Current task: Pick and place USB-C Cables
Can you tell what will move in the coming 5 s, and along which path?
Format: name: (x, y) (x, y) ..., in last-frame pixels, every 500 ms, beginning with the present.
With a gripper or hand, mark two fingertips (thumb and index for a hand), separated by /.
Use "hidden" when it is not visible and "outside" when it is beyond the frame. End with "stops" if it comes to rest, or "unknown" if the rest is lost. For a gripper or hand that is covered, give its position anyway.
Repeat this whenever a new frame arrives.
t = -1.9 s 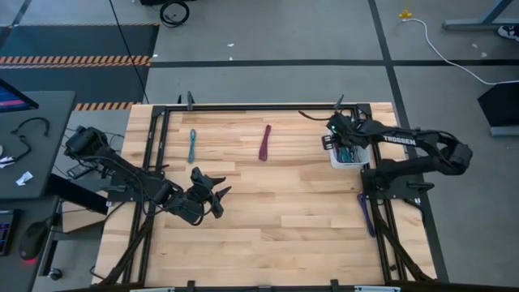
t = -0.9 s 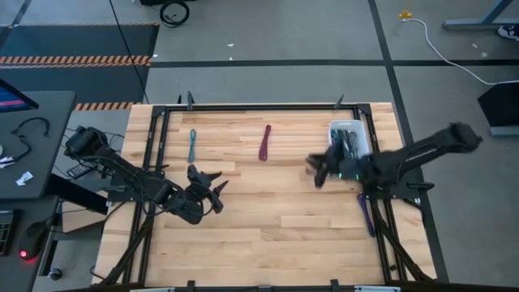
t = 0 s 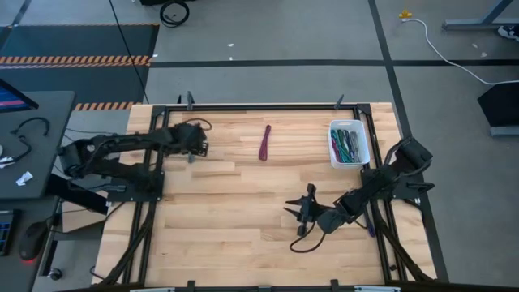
teal coiled cable: (192, 146) (192, 146) (213, 155) (234, 163) (255, 172) (273, 185) (300, 179) (329, 168) (323, 157) (317, 146) (339, 147)
robot's left gripper: (186, 145)/(196, 147) (183, 145)/(195, 146) (191, 149)/(194, 150) (218, 160)/(218, 160) (255, 173)/(255, 174) (272, 187)/(272, 188) (280, 190)/(281, 193) (251, 183)/(255, 191) (252, 177)/(257, 184) (263, 175)/(268, 183) (264, 175)/(268, 183)
robot's right gripper: (284, 208)/(285, 203) (286, 211)/(287, 206) (294, 214)/(296, 209) (301, 208)/(303, 203) (284, 198)/(285, 193) (278, 193)/(278, 182) (277, 191)/(277, 186) (315, 157)/(316, 156) (350, 119)/(352, 119) (322, 138)/(323, 137) (335, 131)/(336, 131)

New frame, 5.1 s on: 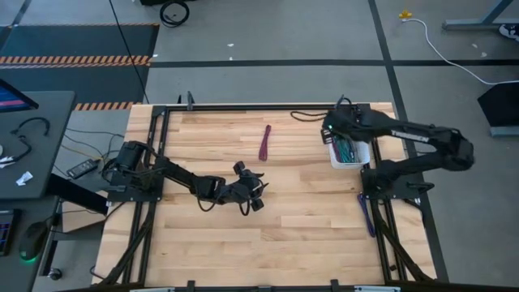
maroon coiled cable: (264, 143) (264, 143) (264, 143) (264, 143) (264, 143) (264, 143) (266, 143) (270, 145) (273, 147) (276, 161) (279, 175)
robot's left gripper: (264, 175)/(268, 183) (264, 175)/(268, 183) (264, 175)/(268, 183) (264, 177)/(268, 185) (263, 175)/(267, 182) (259, 153)/(265, 158) (259, 145)/(269, 152) (260, 150)/(267, 155) (265, 155)/(265, 155) (271, 169)/(271, 169) (271, 180)/(271, 180)
robot's right gripper: (339, 130)/(341, 129) (347, 140)/(348, 140) (346, 144)/(351, 142) (340, 126)/(349, 122) (304, 150)/(308, 143) (302, 187)/(305, 179) (300, 198)/(303, 191) (302, 203)/(305, 195) (305, 203)/(308, 195) (304, 197)/(308, 190) (297, 194)/(303, 182)

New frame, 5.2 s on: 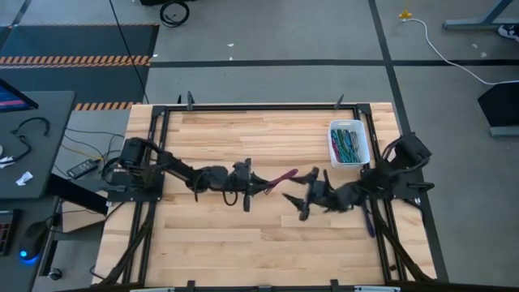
maroon coiled cable: (281, 180) (287, 178) (292, 176) (298, 174) (333, 156) (354, 145) stops
robot's right gripper: (283, 194)/(288, 179) (278, 186)/(280, 180) (308, 162)/(308, 162) (299, 172)/(299, 171) (337, 127)/(338, 127) (352, 137)/(353, 136) (351, 139)/(358, 135) (340, 141)/(347, 136) (362, 207)/(366, 204) (367, 214)/(371, 211) (359, 212)/(360, 211)

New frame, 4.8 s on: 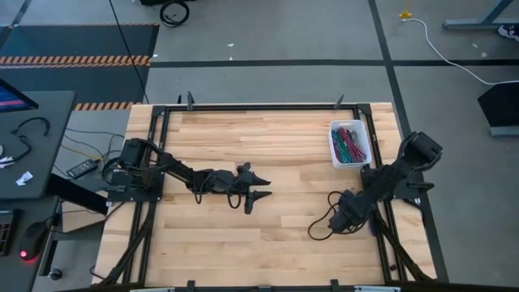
dark blue coiled cable: (367, 215) hidden (339, 148) (344, 147) stops
robot's left gripper: (271, 184)/(272, 193) (270, 185)/(271, 193) (271, 185)/(272, 193) (271, 185)/(272, 193) (271, 182)/(272, 190) (243, 159)/(246, 169) (210, 147)/(212, 155) (202, 148)/(203, 156) (193, 150)/(194, 158) (198, 163)/(198, 168) (203, 161)/(203, 161)
robot's right gripper: (365, 215)/(367, 213) (333, 200)/(333, 199) (337, 134)/(338, 134) (339, 142)/(340, 142) (337, 142)/(342, 140) (331, 153)/(334, 149) (334, 176)/(333, 173) (331, 175)/(331, 175) (326, 159)/(326, 159) stops

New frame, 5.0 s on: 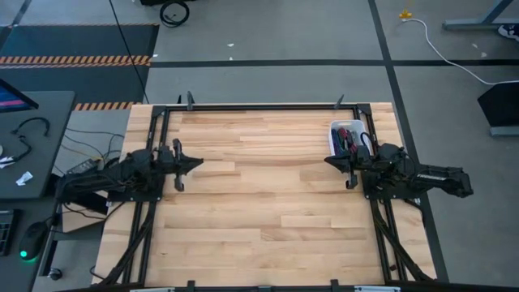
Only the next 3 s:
human hand: outside outside outside outside (1, 278)/(4, 264) (3, 264)/(13, 243) (4, 255)/(18, 231)
robot's left gripper: (203, 161)/(203, 161) (203, 159)/(203, 162) (203, 170)/(203, 173) (201, 182)/(200, 185) (201, 182)/(200, 185) (199, 189)/(198, 192) (199, 189)/(198, 192)

